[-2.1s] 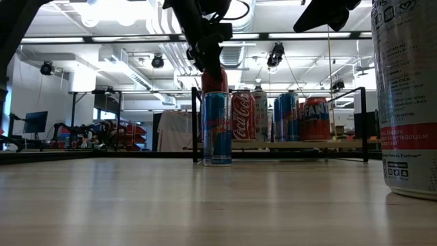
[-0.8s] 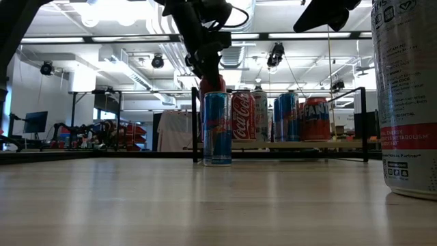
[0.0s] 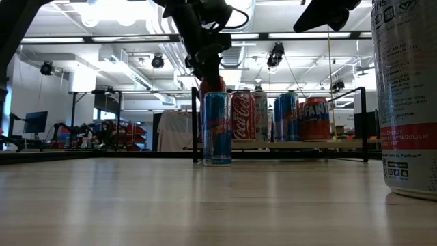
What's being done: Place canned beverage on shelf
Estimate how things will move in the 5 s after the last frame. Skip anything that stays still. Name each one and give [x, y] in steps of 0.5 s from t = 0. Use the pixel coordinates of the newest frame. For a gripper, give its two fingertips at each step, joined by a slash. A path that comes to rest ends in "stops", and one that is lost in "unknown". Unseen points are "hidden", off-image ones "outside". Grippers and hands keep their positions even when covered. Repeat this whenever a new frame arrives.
red Coca-Cola can: [212, 103] [211, 109] [212, 110] [212, 110] [212, 112] [212, 114] [212, 116] stops
robot's left gripper: [212, 89]/[217, 89] [211, 95]/[215, 96] [212, 95]/[218, 95] [212, 96]/[217, 97] [212, 97]/[218, 98] [212, 100]/[218, 101] stops

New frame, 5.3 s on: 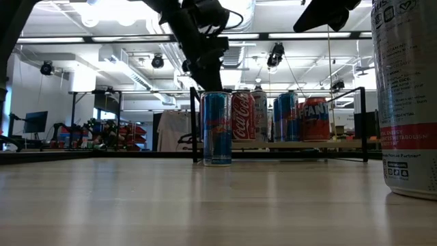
robot's left gripper: [212, 94]/[219, 94] [215, 68]/[223, 66] [213, 47]/[219, 41] [193, 40]/[196, 29] [185, 53]/[186, 43] [188, 65]/[189, 57] [198, 77]/[200, 71] [203, 86]/[207, 82] [202, 77]/[205, 72] [201, 75]/[205, 69] [201, 73]/[205, 67]
robot's right gripper: [296, 28]/[296, 29] [296, 28]/[296, 29] [296, 28]/[296, 28] [282, 18]/[282, 18] [261, 24]/[261, 24] [246, 34]/[246, 34] [236, 62]/[236, 62] [234, 76]/[234, 76] [227, 84]/[233, 87] [219, 91]/[230, 96] [214, 103]/[226, 106]

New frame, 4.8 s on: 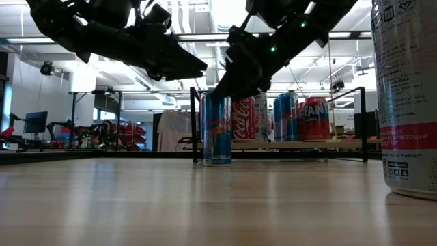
blue and silver Red Bull can: [217, 129] [217, 129] [218, 129] [220, 111] [247, 76] [281, 76] [299, 95] [303, 104] [303, 112] stops
robot's left gripper: [201, 74]/[205, 68] [201, 73]/[205, 67] [201, 73]/[205, 67] [200, 61]/[203, 53] [196, 50]/[199, 38] [194, 45]/[197, 31] stops
robot's right gripper: [216, 98]/[228, 101] [211, 108]/[223, 110] [213, 108]/[220, 109] [216, 88]/[222, 93] [241, 51]/[246, 58] [276, 56]/[281, 61] [293, 80]/[300, 83] [294, 87]/[303, 89] [295, 98]/[304, 98] stops

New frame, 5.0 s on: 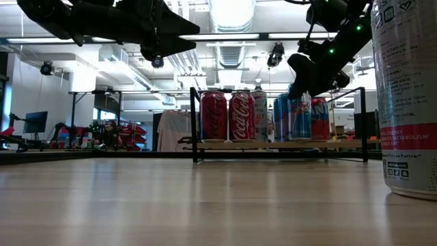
robot's right gripper: [291, 96]/[302, 97] [292, 96]/[302, 96] [292, 96]/[302, 97] [293, 98]/[303, 99] [293, 98]/[303, 99] [292, 99]/[304, 99] [289, 95]/[302, 95] [282, 72]/[293, 75] [311, 72]/[312, 72] [323, 89]/[323, 89] [311, 94]/[311, 94]

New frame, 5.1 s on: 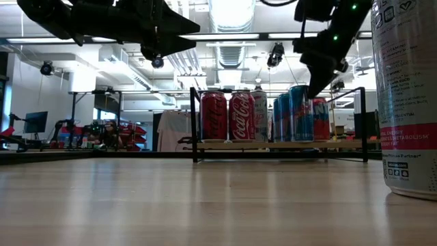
robot's left gripper: [195, 43]/[198, 29] [195, 43]/[198, 29] [195, 43]/[198, 29] [195, 43]/[198, 29] [194, 43]/[198, 30] [195, 43]/[198, 30] [195, 43]/[198, 29] [198, 27]/[199, 9] outside [188, 7]/outside [135, 16]/outside
robot's right gripper: [310, 97]/[311, 97] [308, 98]/[308, 98] [304, 96]/[304, 96] [297, 95]/[297, 95] [295, 93]/[295, 93] [296, 93]/[296, 93] [293, 80]/[293, 80] [284, 46]/[284, 46] [288, 28]/[288, 28] [291, 24]/[291, 24] [291, 24]/[291, 24]

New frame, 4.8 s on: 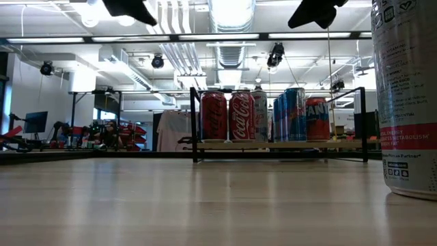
robot's left gripper: [157, 23]/outside [85, 12]/outside outside outside outside outside outside outside outside outside outside
robot's right gripper: [291, 24]/[291, 24] [291, 24]/[291, 24] [291, 26]/[291, 26] [293, 30]/[293, 30] [293, 30]/[293, 30] [293, 31]/[293, 31] [293, 31]/[293, 31] [293, 31]/[293, 31] [294, 31]/[293, 31] [295, 34]/[295, 34] [295, 38]/[295, 38]

